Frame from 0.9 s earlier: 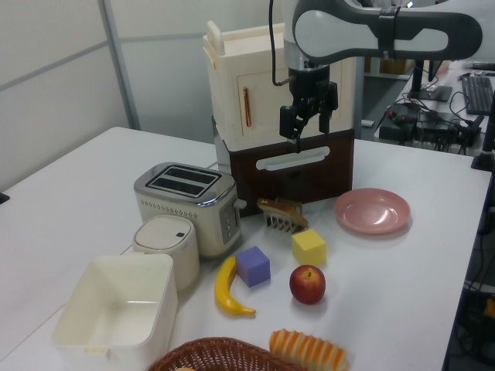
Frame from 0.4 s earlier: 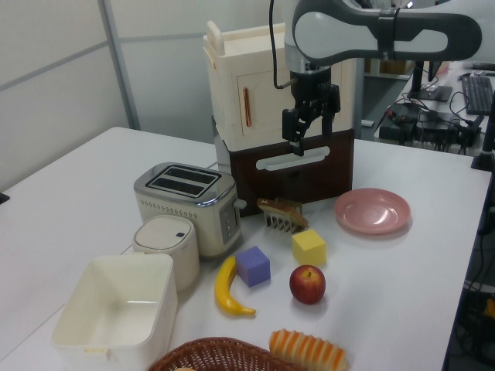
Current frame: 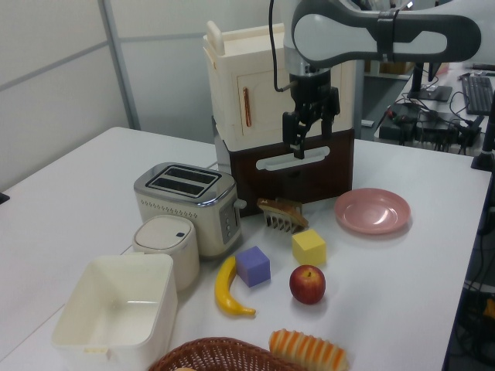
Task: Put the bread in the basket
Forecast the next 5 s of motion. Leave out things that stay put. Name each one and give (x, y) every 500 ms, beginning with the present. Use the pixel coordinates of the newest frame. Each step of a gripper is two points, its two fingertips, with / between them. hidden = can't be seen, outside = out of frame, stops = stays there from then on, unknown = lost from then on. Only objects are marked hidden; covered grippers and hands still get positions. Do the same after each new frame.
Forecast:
gripper: (326, 139)/(301, 157) (316, 189)/(296, 214) (314, 234)/(293, 263) (315, 231)/(294, 260) (312, 262)/(294, 295) (315, 274)/(298, 307) (319, 273)/(302, 303) (320, 298)/(307, 331) (303, 308)/(292, 345) (296, 316)/(285, 353) (290, 332)/(284, 352)

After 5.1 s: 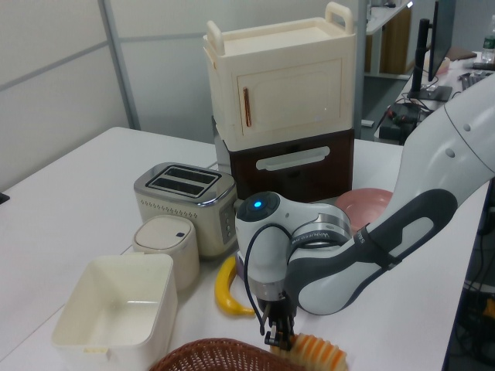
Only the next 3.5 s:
striped bread roll: (309, 354) (305, 348) (275, 291) (256, 293) (269, 352) hidden hidden hidden
gripper: (289, 337)/(285, 349) (286, 339)/(285, 343) (258, 278)/(257, 281) (235, 273)/(233, 276) (240, 333)/(238, 337) (248, 340)/(240, 365) (253, 302)/(232, 347) (306, 173)/(278, 198)

